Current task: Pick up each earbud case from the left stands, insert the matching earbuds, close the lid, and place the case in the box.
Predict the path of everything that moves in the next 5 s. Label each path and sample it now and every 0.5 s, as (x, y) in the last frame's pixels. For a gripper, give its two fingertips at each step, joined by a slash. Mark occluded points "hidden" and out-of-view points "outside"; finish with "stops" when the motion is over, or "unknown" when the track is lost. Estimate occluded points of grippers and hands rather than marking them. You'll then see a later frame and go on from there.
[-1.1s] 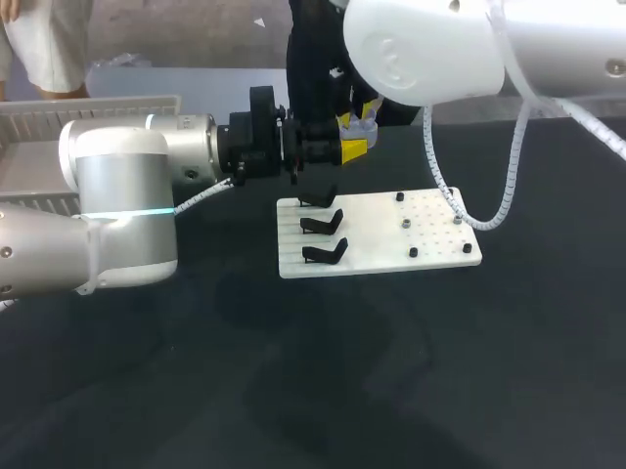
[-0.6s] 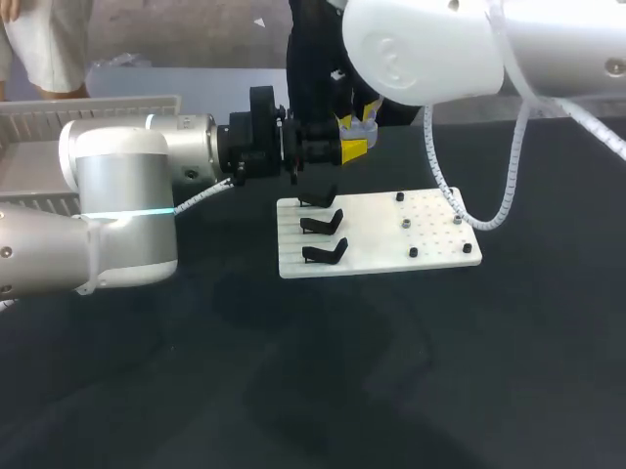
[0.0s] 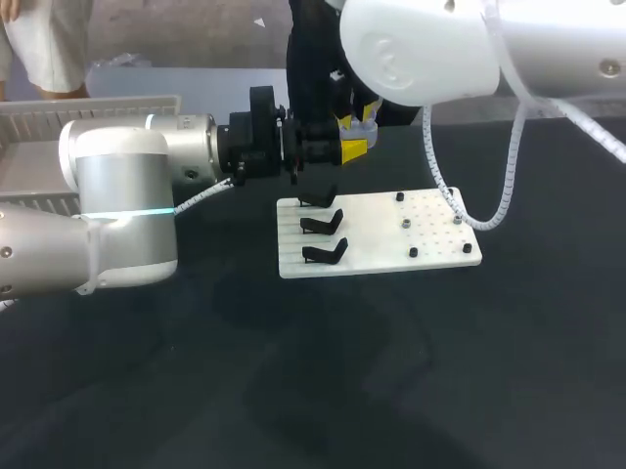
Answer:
robot's right gripper: (349, 123)/(359, 117) (349, 123)/(358, 118) (349, 126)/(359, 120) (350, 126)/(359, 121) (350, 128)/(359, 121) (349, 131)/(360, 123) (345, 132)/(364, 119) (342, 120)/(363, 108) (351, 87)/(376, 80) (357, 103)/(381, 97) (358, 113)/(385, 107)

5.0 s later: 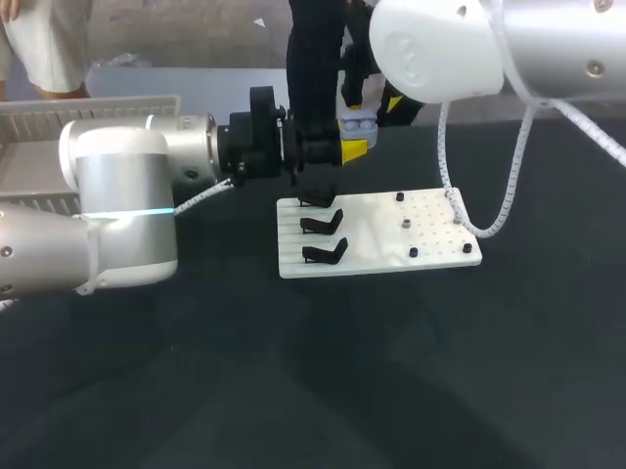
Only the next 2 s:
lavender earbud case: (358, 129) (355, 128) (299, 103) (203, 85) (142, 95)
robot's left gripper: (364, 133)/(366, 144) (364, 133)/(366, 144) (315, 101)/(317, 112) (198, 80)/(203, 91) (127, 114)/(134, 123)
robot's right gripper: (358, 113)/(385, 107) (360, 102)/(397, 97) (388, 115)/(451, 115) (391, 140)/(455, 144) (384, 157)/(452, 163)

